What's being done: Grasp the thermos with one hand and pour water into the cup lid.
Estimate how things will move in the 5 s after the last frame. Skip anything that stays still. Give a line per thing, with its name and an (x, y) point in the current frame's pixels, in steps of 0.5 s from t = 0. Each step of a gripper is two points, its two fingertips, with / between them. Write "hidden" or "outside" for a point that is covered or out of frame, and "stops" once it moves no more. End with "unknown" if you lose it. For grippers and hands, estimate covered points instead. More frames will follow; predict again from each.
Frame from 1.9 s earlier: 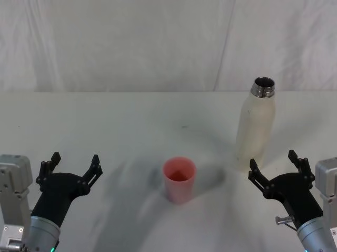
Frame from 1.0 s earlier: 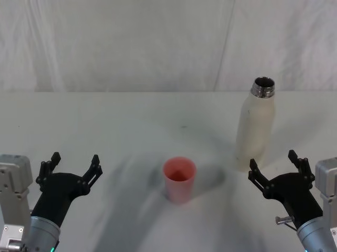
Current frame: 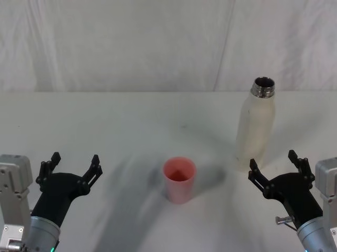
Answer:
robot's right gripper: (252, 160)/(289, 153) (252, 160)/(289, 153) (252, 160)/(287, 153) (256, 157)/(292, 151) (263, 149)/(298, 144) (263, 143)/(297, 138) (254, 139)/(286, 131) (249, 135)/(281, 125) (250, 129)/(281, 119) (246, 129)/(277, 119) (243, 129)/(274, 120)

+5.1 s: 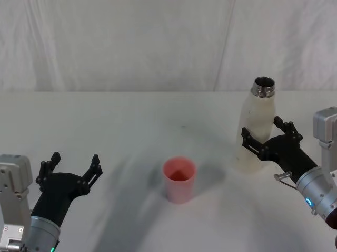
robot's right gripper: (243, 129)/(274, 120) (243, 130)/(273, 121) (241, 131)/(271, 122) (242, 131)/(272, 122) (240, 128)/(270, 119) (239, 128)/(268, 120) (238, 126)/(268, 118) (236, 123)/(266, 116) stops

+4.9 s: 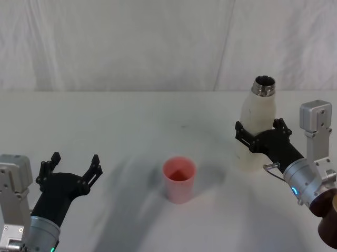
cream thermos with steel rim: (256, 125) (256, 125) (256, 125) (256, 125) (257, 125) (266, 114) (272, 107) (264, 114) (256, 120) (250, 127) (244, 130)
robot's right gripper: (237, 123)/(265, 116) (237, 123)/(265, 116) (237, 123)/(265, 116) (237, 123)/(265, 116) (238, 122)/(266, 115) (247, 114)/(275, 103) (252, 113)/(280, 94) (247, 122)/(271, 95) (241, 131)/(261, 102) (235, 139)/(251, 110) (230, 142)/(243, 113)

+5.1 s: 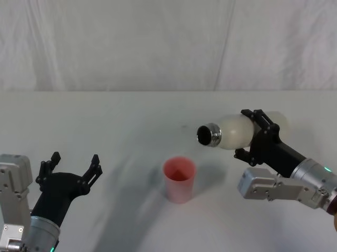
cream thermos with steel rim: (243, 131) (236, 131) (232, 131) (227, 133) (227, 132) (229, 128) (229, 127) (230, 125) stops
robot's right gripper: (228, 142)/(241, 113) (222, 143)/(233, 114) (218, 142)/(228, 114) (213, 145)/(222, 117) (215, 143)/(223, 116) (217, 139)/(224, 112) (217, 138)/(223, 111) stops

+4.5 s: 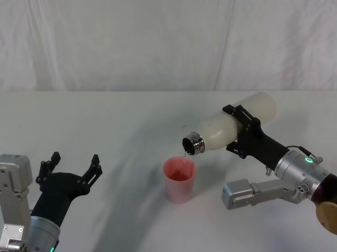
cream thermos with steel rim: (230, 124) (230, 124) (231, 124) (231, 124) (232, 124) (232, 125) (233, 124) (238, 121) (250, 115) (263, 109) (268, 105)
robot's right gripper: (218, 136)/(224, 109) (219, 136)/(224, 109) (220, 135)/(225, 109) (219, 135)/(224, 109) (220, 136)/(224, 109) (220, 137)/(226, 110) (219, 138)/(227, 110) (223, 133)/(240, 102) (234, 127)/(258, 98) (242, 117)/(271, 96) (248, 109)/(278, 94)

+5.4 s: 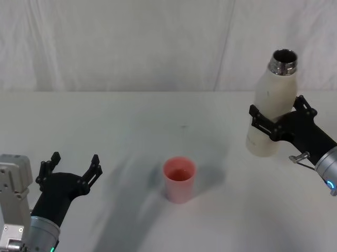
cream thermos with steel rim: (272, 103) (271, 107) (270, 112) (267, 115) (264, 119) (261, 123) (259, 125) (256, 127) (255, 129) stops
robot's right gripper: (251, 107)/(282, 94) (252, 106)/(282, 94) (250, 112)/(280, 101) (248, 122)/(277, 111) (245, 122)/(273, 113) (241, 121)/(269, 113) (239, 123)/(266, 115) (236, 127)/(264, 118) stops

